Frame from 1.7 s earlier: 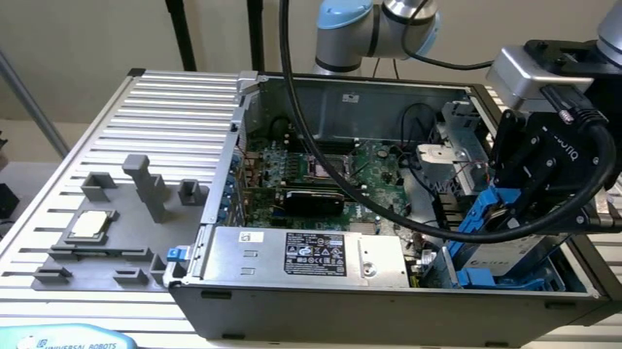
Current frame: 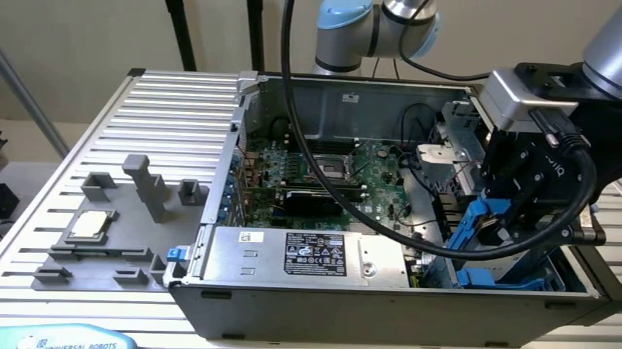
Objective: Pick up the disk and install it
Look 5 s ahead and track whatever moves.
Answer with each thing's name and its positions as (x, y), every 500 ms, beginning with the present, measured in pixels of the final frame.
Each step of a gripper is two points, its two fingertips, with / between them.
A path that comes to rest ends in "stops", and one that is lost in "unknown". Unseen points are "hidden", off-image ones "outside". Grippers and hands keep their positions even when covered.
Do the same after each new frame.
gripper: (480, 222)/(488, 241) (480, 218)/(492, 245) (487, 216)/(501, 246) (494, 216)/(509, 245) (497, 222)/(505, 240) (497, 222)/(505, 240) (497, 222)/(505, 240) (497, 222)/(505, 240) (501, 218)/(510, 236) (519, 211)/(528, 229) (538, 210)/(548, 228)

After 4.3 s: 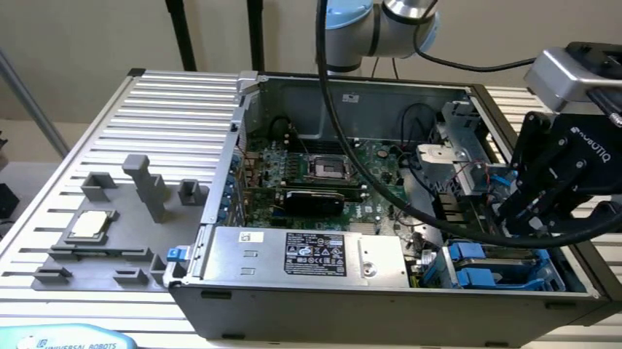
gripper: (511, 213)/(520, 231) (530, 210)/(540, 228) (543, 211)/(553, 229) (539, 216)/(549, 233) (533, 219)/(542, 237) (522, 219)/(532, 236) (514, 212)/(526, 236) (507, 207)/(523, 238) (504, 212)/(520, 244) (508, 219)/(525, 253) (512, 221)/(528, 256)

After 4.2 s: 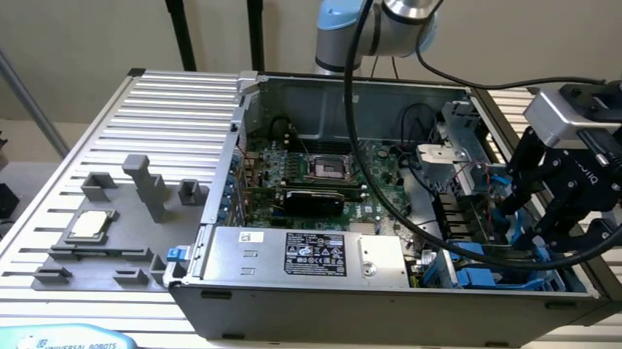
gripper: (506, 215)/(522, 248) (509, 220)/(526, 254) (514, 222)/(530, 256) (520, 223)/(537, 258) (521, 223)/(540, 258) (523, 222)/(543, 257) (525, 223)/(544, 258) (528, 232)/(541, 254) (529, 233)/(542, 254) (531, 237)/(539, 251) (534, 241)/(537, 247)

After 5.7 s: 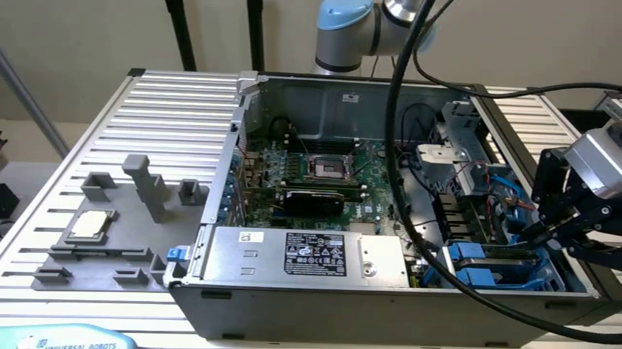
gripper: (531, 239)/(534, 245) (513, 239)/(516, 244) (503, 239)/(506, 245) (503, 240)/(506, 246) (502, 237)/(509, 249) (512, 232)/(519, 245) (523, 232)/(531, 245) (531, 232)/(539, 246) (532, 230)/(544, 250) stops

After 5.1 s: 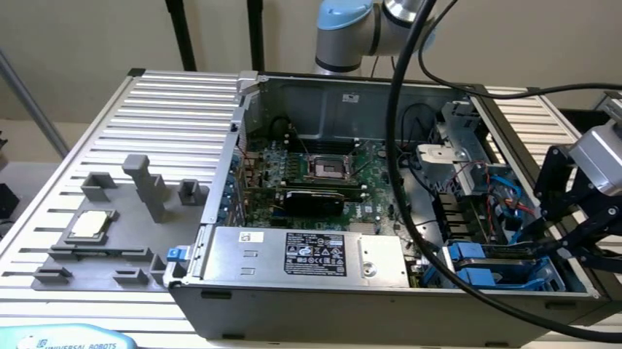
gripper: (532, 235)/(544, 254) (533, 239)/(540, 251) (535, 243)/(538, 248) (533, 240)/(536, 246) (523, 239)/(526, 245) (518, 240)/(520, 245) (512, 240)/(515, 246) stops

